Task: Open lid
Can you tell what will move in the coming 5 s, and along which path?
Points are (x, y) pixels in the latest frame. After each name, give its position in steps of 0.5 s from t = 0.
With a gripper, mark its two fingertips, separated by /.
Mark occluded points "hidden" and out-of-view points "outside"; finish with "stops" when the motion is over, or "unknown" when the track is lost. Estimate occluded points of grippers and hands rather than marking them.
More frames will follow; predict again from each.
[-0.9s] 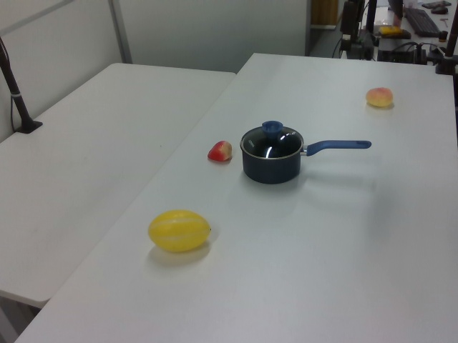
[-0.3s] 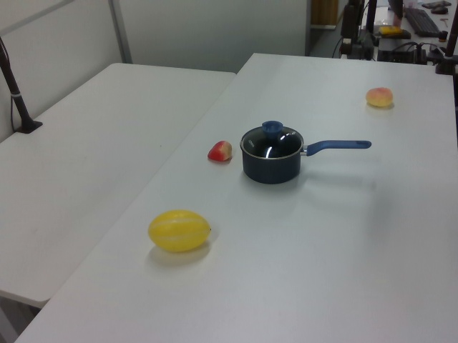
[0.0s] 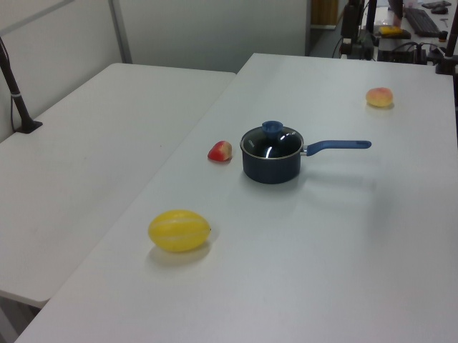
glass lid with blue knob: (272, 141) (272, 141) (272, 141) (272, 141) (272, 141) (272, 141) (272, 141) (271, 141) (268, 133) (287, 108) (327, 87)
gripper: (350, 43)/(344, 54) (350, 46)/(344, 58) (323, 55)/(315, 66) (294, 78)/(284, 91) (279, 104)/(266, 117) (276, 116)/(265, 131) (275, 124)/(266, 139) (273, 129)/(267, 140) (271, 120)/(264, 131) (285, 94)/(279, 105) (327, 72)/(326, 83)

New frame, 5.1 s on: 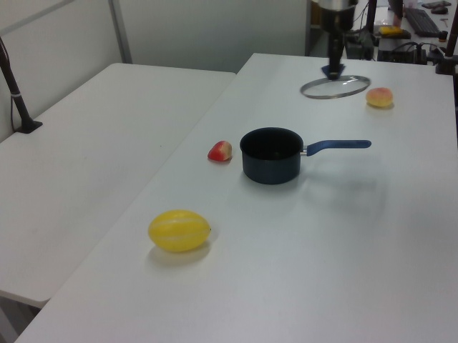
glass lid with blue knob: (335, 84) (384, 92) (396, 111) (383, 134) (371, 148) (367, 152) (367, 152) (368, 148) stops
gripper: (335, 71)/(335, 82) (381, 76)/(384, 87) (391, 99)/(395, 110) (378, 121)/(382, 133) (369, 134)/(370, 147) (368, 135)/(367, 152) (375, 128)/(373, 148) (375, 94)/(369, 112) (367, 55)/(356, 66) (360, 42)/(346, 51) (349, 46)/(341, 56)

